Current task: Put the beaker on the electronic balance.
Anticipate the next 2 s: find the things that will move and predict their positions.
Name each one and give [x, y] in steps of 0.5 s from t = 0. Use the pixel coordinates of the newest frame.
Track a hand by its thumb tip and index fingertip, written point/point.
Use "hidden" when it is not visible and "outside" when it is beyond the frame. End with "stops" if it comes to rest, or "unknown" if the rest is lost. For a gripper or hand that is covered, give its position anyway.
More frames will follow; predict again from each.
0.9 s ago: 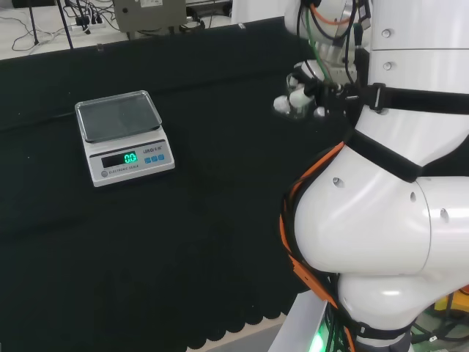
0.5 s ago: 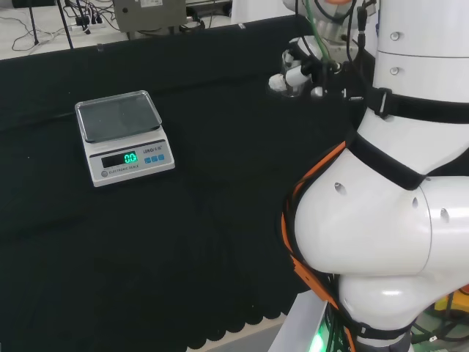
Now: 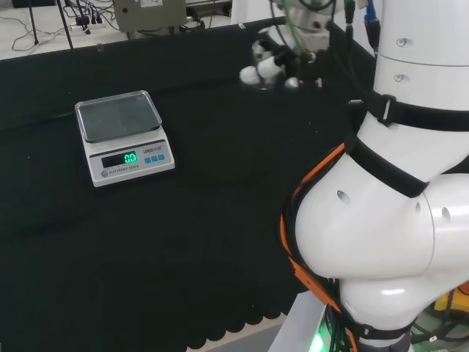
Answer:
clear glass beaker: [265, 67] [191, 70] [162, 83] [133, 95] [110, 105]
white robot hand: [245, 76]/[258, 50] [174, 82]/[182, 55] [146, 93]/[152, 67] [117, 105]/[122, 78] [95, 114]/[98, 87]

